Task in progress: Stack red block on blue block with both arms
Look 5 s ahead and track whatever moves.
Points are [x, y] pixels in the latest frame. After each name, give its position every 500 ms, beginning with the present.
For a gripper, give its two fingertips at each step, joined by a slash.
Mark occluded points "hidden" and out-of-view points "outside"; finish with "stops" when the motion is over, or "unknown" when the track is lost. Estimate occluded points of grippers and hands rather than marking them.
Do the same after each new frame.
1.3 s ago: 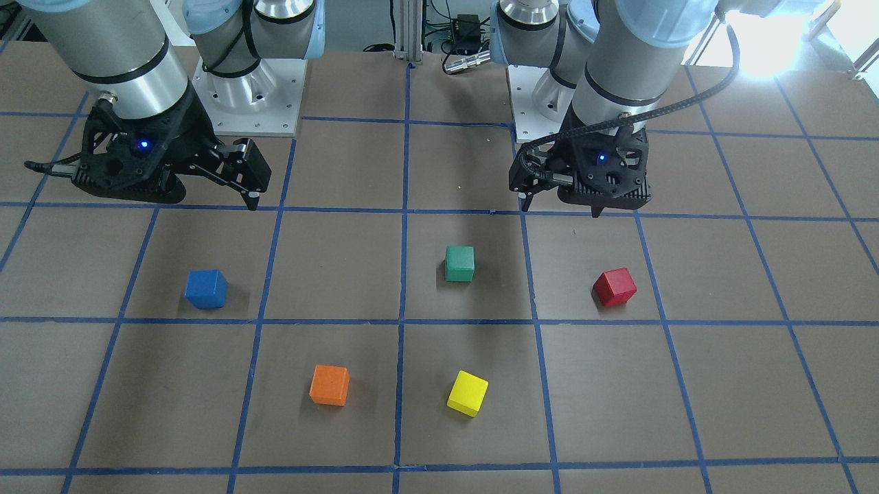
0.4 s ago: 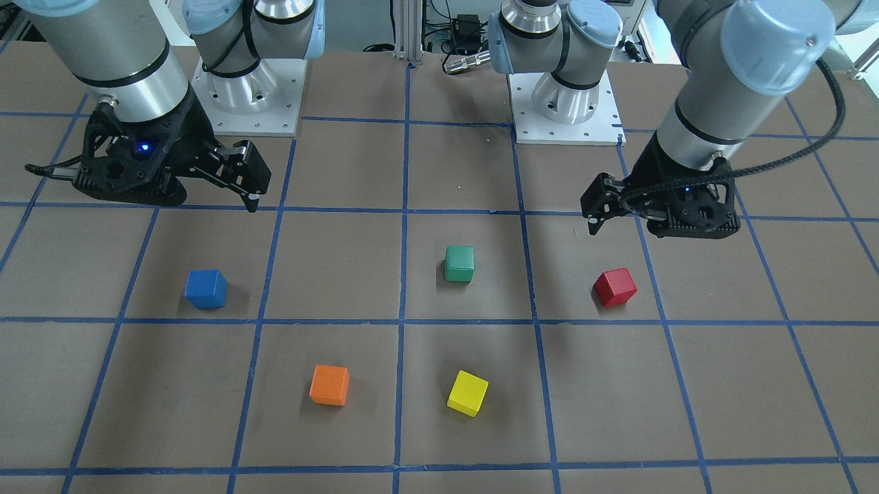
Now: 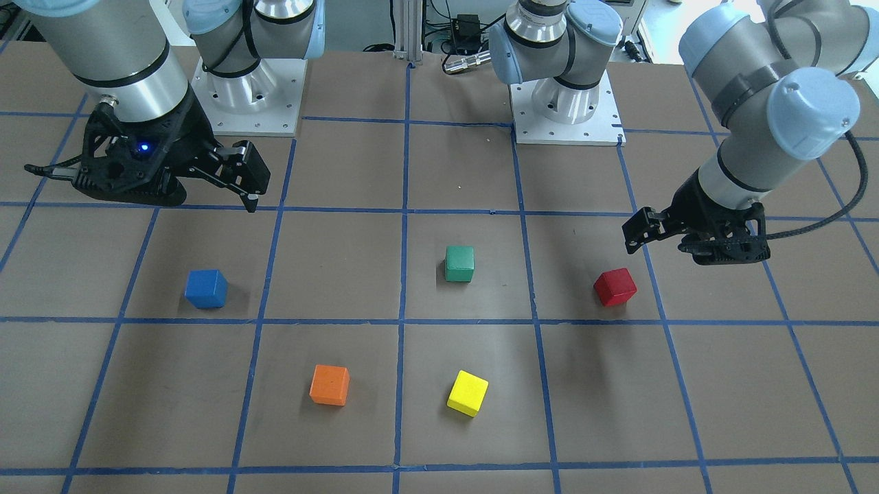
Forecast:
red block: [615, 287] [617, 288] [619, 289] [618, 289] [543, 284] [469, 278] [423, 276] [391, 274] [388, 273] stops
robot's left gripper: [680, 245]/[628, 247] [654, 260]/[610, 265] [639, 269]/[597, 274] [635, 283]/[607, 287] [601, 281]/[572, 282] [485, 271]/[455, 271] [425, 273]/[396, 272] [406, 270]/[378, 269] [411, 269]/[365, 266] [457, 273]/[403, 273] [582, 269]/[524, 271]
robot's right gripper: [253, 206]/[182, 200] [253, 206]/[182, 200] [253, 206]/[182, 200] [254, 205]/[184, 198] [254, 205]/[183, 198] [252, 205]/[182, 198] [252, 204]/[181, 198] [252, 204]/[181, 198] [252, 205]/[181, 198] [270, 203]/[202, 196] [344, 220]/[286, 205]

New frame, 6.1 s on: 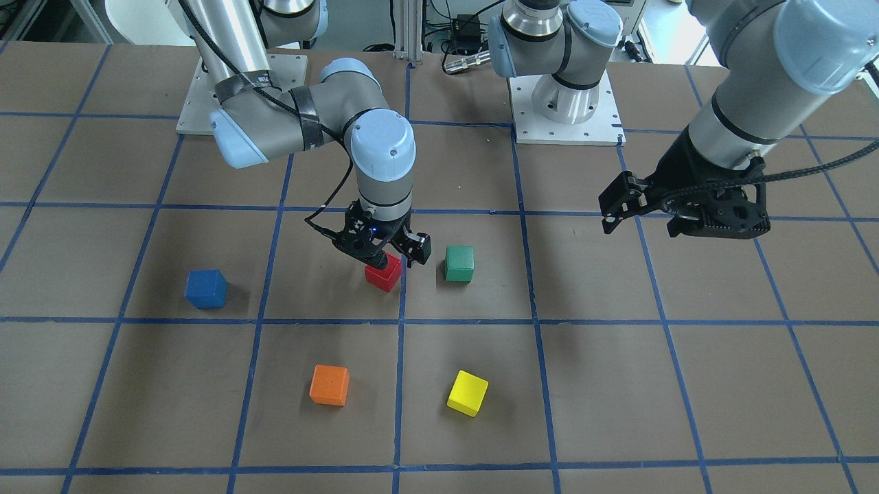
red block: [383, 270] [380, 271] [377, 272] [354, 271] [285, 264] [215, 263] [186, 265] [187, 268] [192, 272] stops
robot's right gripper: [409, 261]/[368, 241] [405, 267]/[366, 244] [397, 266]/[373, 251] [381, 269]/[357, 255] [311, 256]/[281, 245] [233, 254]/[198, 250] [203, 252]/[169, 252] [205, 258]/[172, 258] [210, 261]/[178, 262] stops

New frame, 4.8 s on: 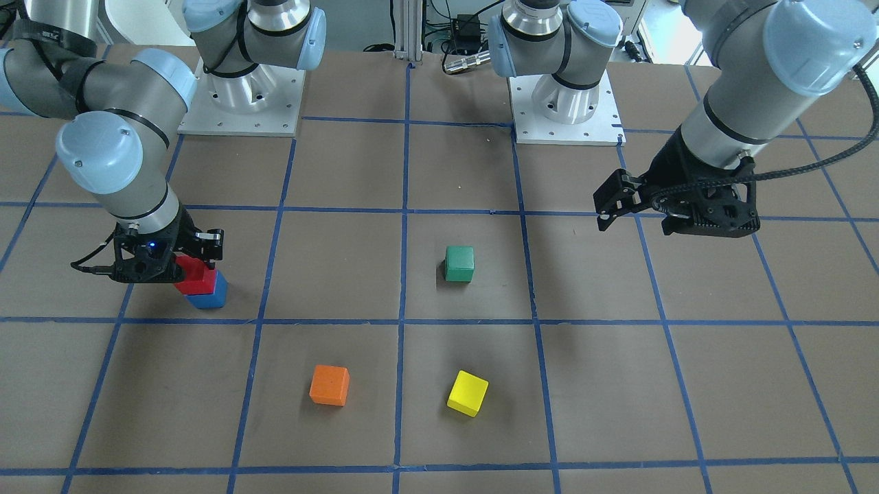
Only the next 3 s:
robot's left gripper: [661, 229]/[603, 226] [661, 230]/[603, 226] [661, 230]/[603, 227] [659, 232]/[601, 228] [642, 228]/[582, 225] [646, 202]/[579, 198] [644, 198]/[577, 195]
robot's right gripper: [212, 264]/[180, 264] [213, 266]/[181, 267] [218, 267]/[172, 266] [199, 260]/[137, 258] [234, 215]/[163, 212] [255, 198]/[184, 192] [262, 198]/[193, 192]

